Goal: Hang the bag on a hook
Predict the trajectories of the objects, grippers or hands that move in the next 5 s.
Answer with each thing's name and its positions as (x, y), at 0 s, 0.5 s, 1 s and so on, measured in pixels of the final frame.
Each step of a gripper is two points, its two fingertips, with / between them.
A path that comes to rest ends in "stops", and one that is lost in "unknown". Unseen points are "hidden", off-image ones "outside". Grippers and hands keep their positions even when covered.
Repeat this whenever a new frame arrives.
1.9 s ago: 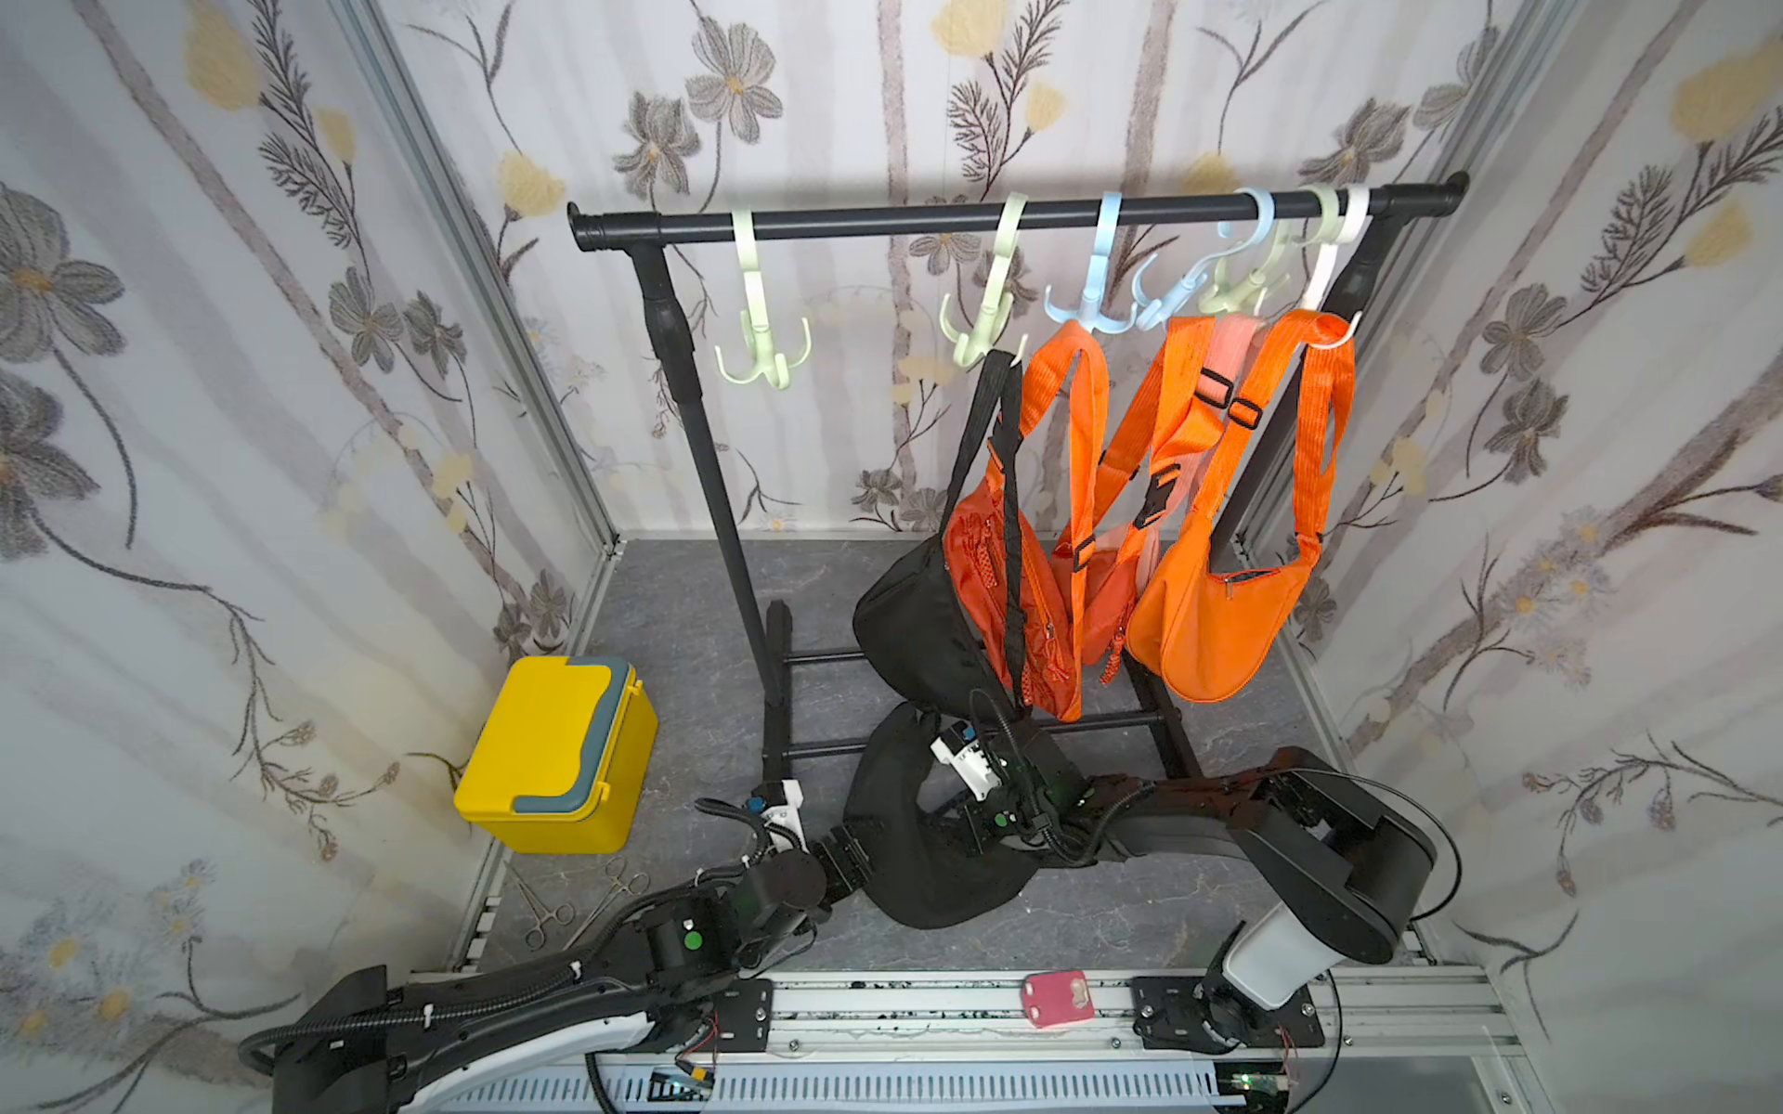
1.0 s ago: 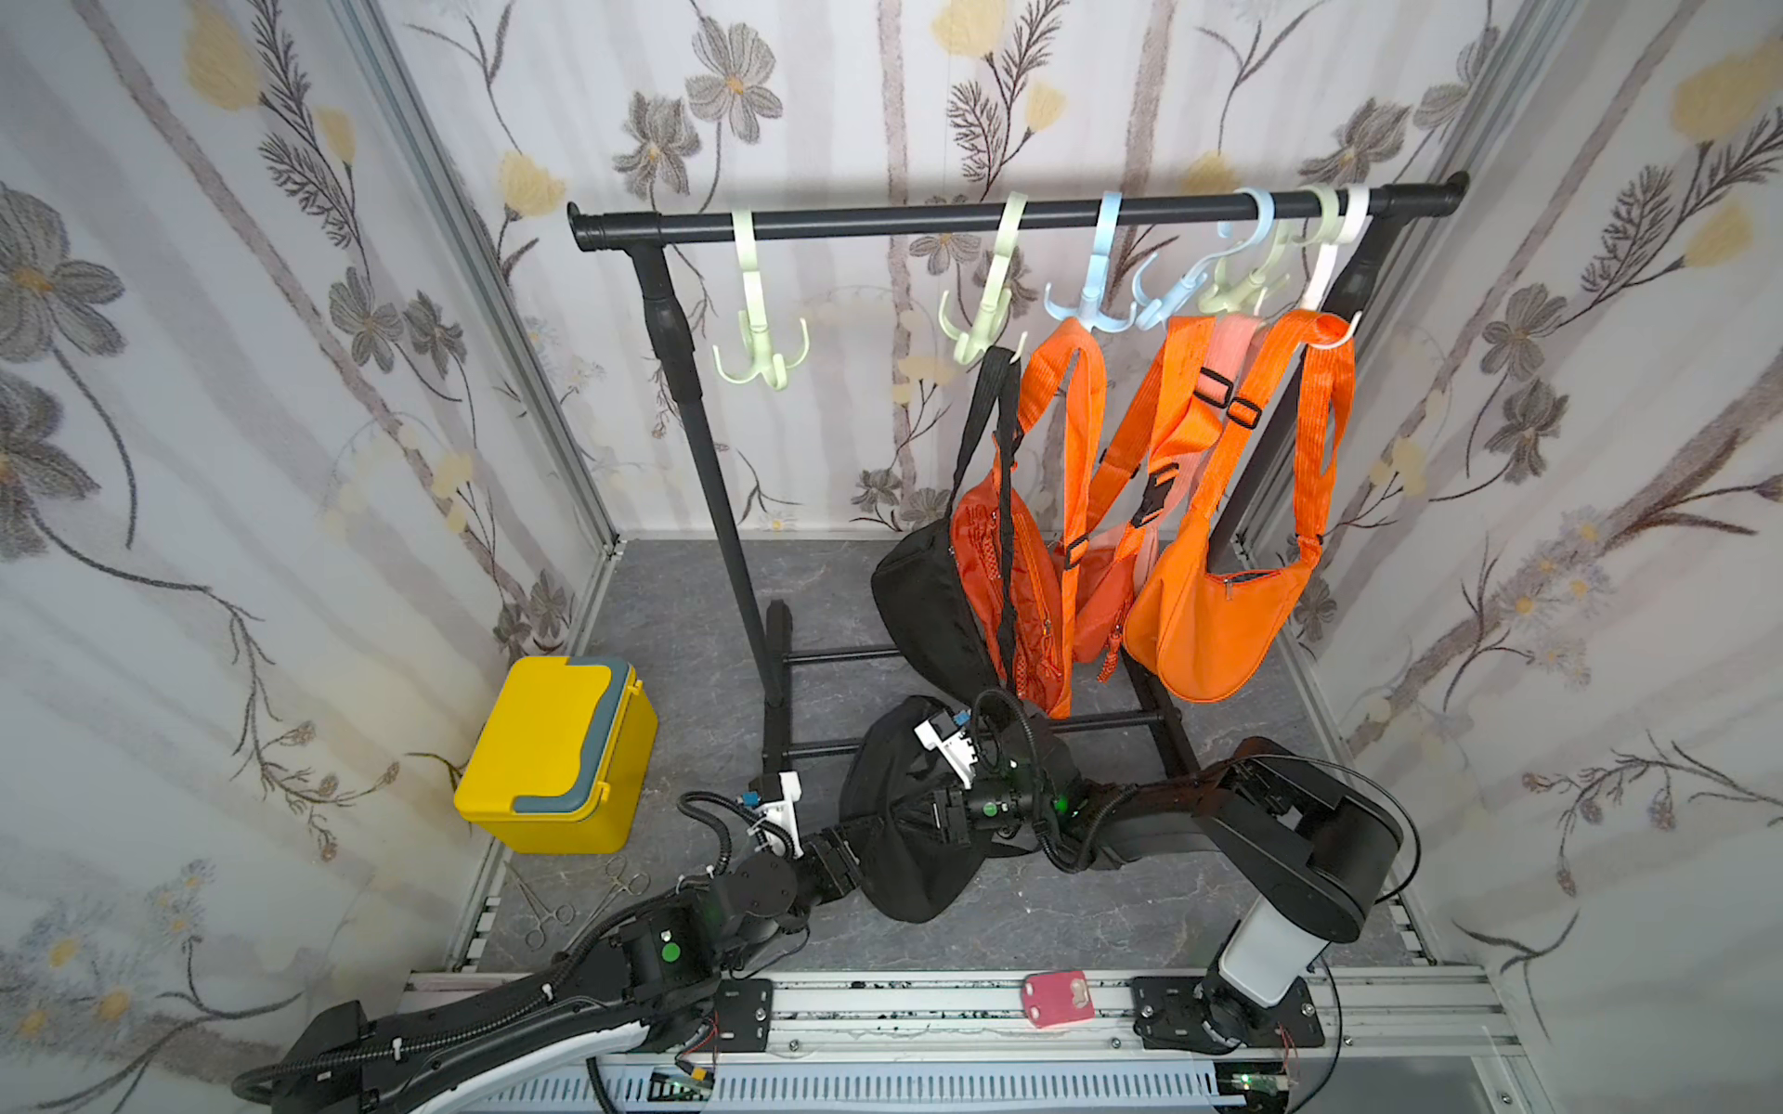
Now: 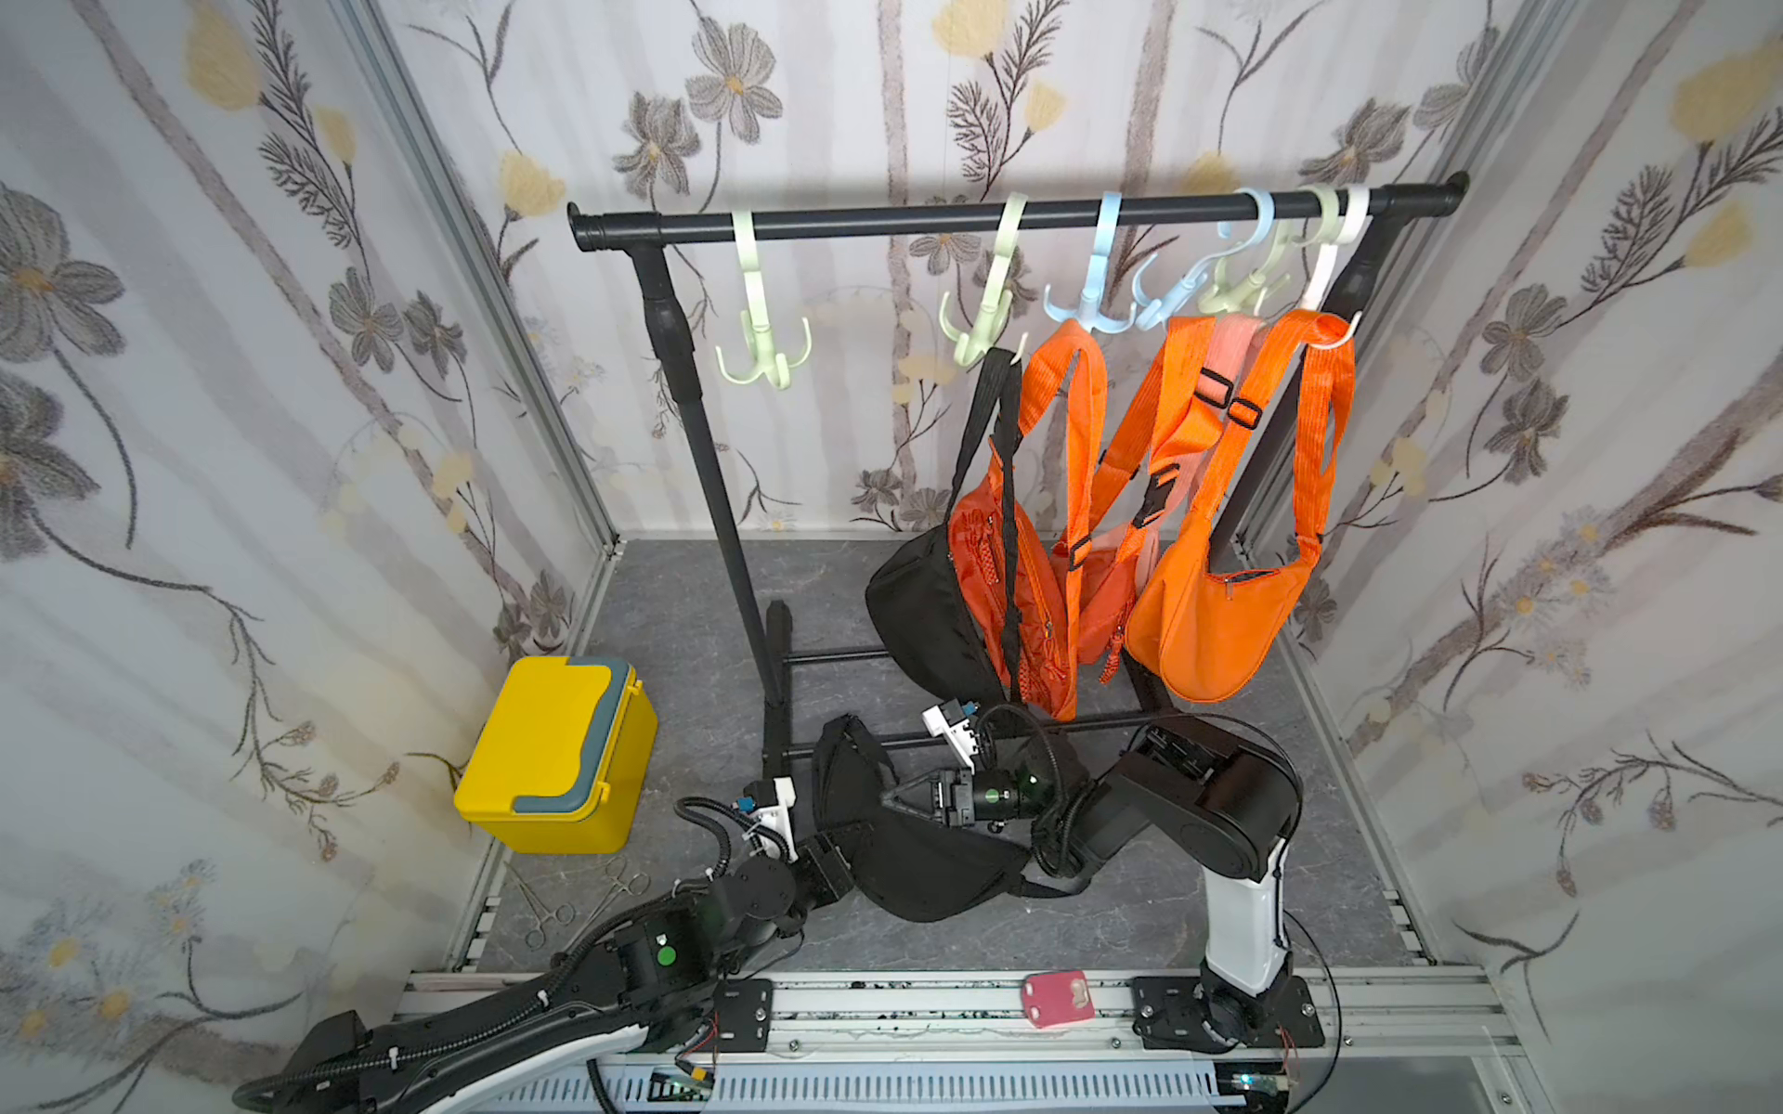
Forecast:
black sling bag: (908, 838) (882, 818) (841, 744) (829, 733) (841, 738) (827, 730) (811, 712) (785, 668) (738, 625) (708, 586) (738, 589)
left gripper: (847, 838)/(855, 852) (820, 810)/(828, 824) (797, 744)/(803, 755) (779, 744)/(784, 755) (788, 746)/(794, 755) (774, 745)/(780, 755) (761, 737)/(768, 748) (745, 717)/(753, 725) (700, 701)/(709, 706) (688, 661)/(699, 667) (715, 654)/(726, 661)
right gripper: (880, 794)/(889, 805) (924, 741)/(927, 752) (963, 697)/(966, 708) (950, 702)/(954, 716) (891, 710)/(908, 738) (887, 694)/(899, 714) (889, 629)/(896, 642) (901, 452)/(906, 466) (871, 383)/(877, 397) (820, 354)/(828, 368) (810, 355)/(818, 369)

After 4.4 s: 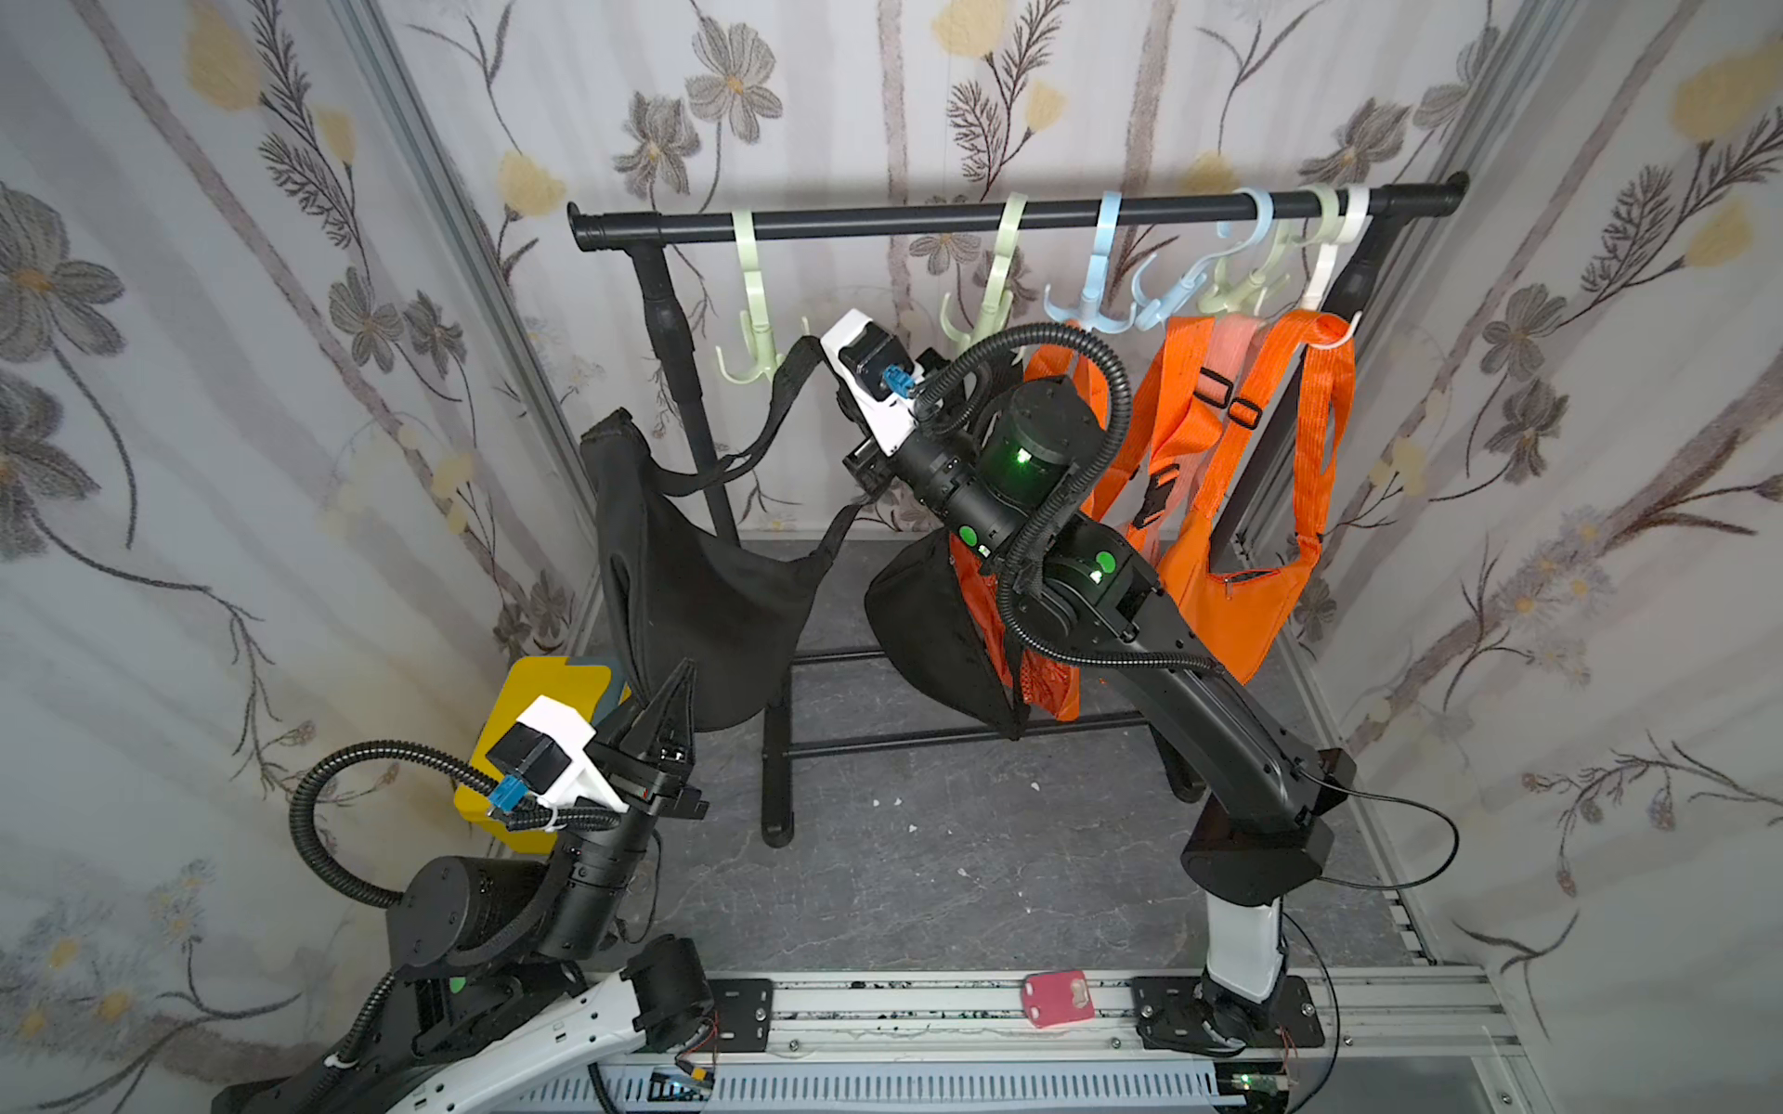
black sling bag: (702, 585) (732, 589) (761, 592) (791, 596) (803, 638) (847, 660) (880, 627) (878, 565) (900, 613) (893, 609) (886, 577)
pale green hook: (758, 315) (759, 313) (760, 311) (761, 309) (804, 303) (880, 292) stops
dark orange waist bag: (1020, 579) (1024, 579) (1029, 579) (1034, 579) (1031, 579) (1022, 579) (1042, 579) (1022, 563) (1062, 583) (1111, 599) (1134, 604)
light blue hook: (1098, 276) (1098, 276) (1098, 276) (1098, 276) (1098, 276) (1098, 276) (1098, 276) (1098, 276) (1107, 279) (1159, 284) (1163, 283)
left gripper: (683, 663)/(694, 668) (709, 655)/(721, 662) (736, 648)/(748, 655) (763, 641)/(775, 649) (773, 688)/(784, 697) (808, 721)/(819, 730) (847, 721)/(861, 732) (844, 732)/(852, 752) (813, 731)/(826, 752) (769, 710)/(798, 755) (722, 710)/(773, 758)
right gripper: (822, 354)/(830, 368) (812, 355)/(820, 369) (801, 356)/(810, 369) (791, 356)/(799, 370) (824, 356)/(833, 366) (886, 356)/(897, 362) (908, 382)/(919, 382) (1034, 668)/(1048, 691) (1138, 725)/(1152, 754) (1165, 732)/(1173, 782) (1217, 729)/(1179, 772)

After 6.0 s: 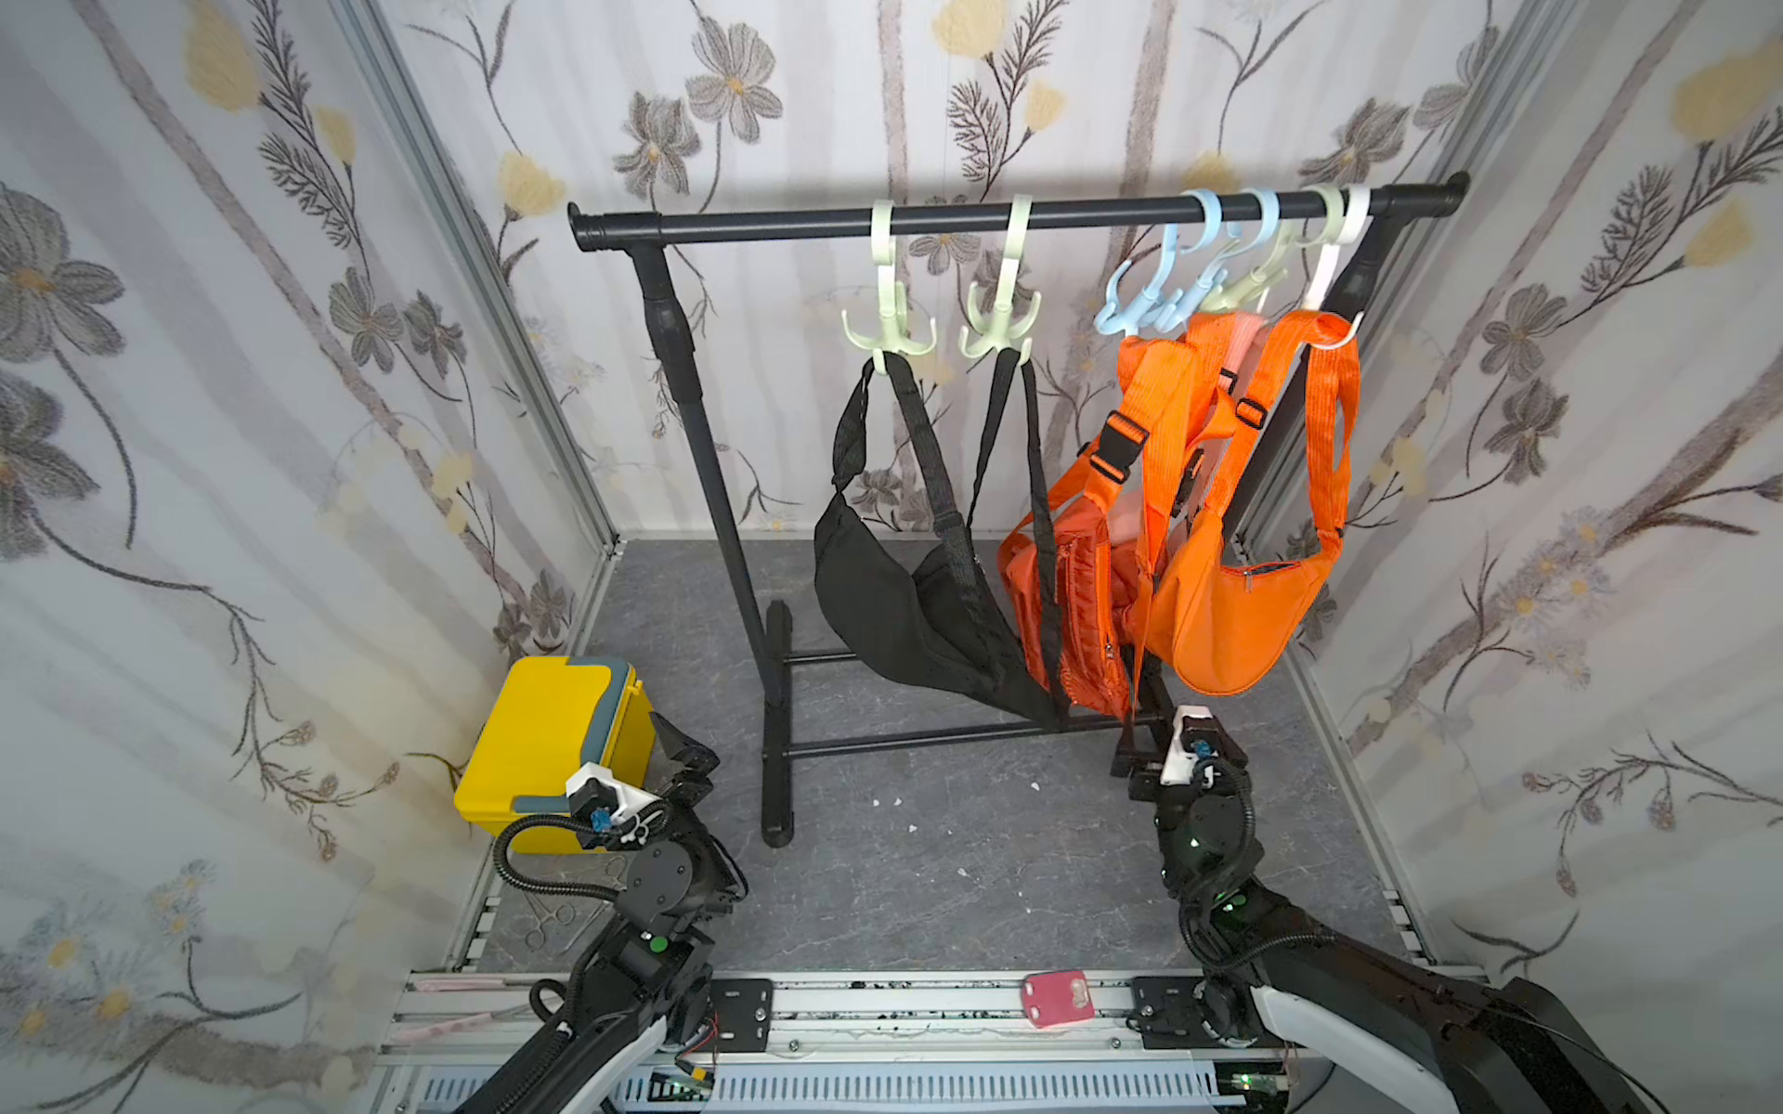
left gripper: (655, 713)/(713, 758) (659, 711)/(717, 758) (650, 707)/(710, 753) (656, 699)/(713, 744) (677, 691)/(727, 735) (712, 680)/(746, 734) (732, 668)/(752, 725) stops
right gripper: (1153, 663)/(1123, 741) (1215, 693)/(1174, 763) (1266, 703)/(1214, 751) (1257, 698)/(1208, 739) (1212, 691)/(1178, 741) (1181, 685)/(1153, 727) stops

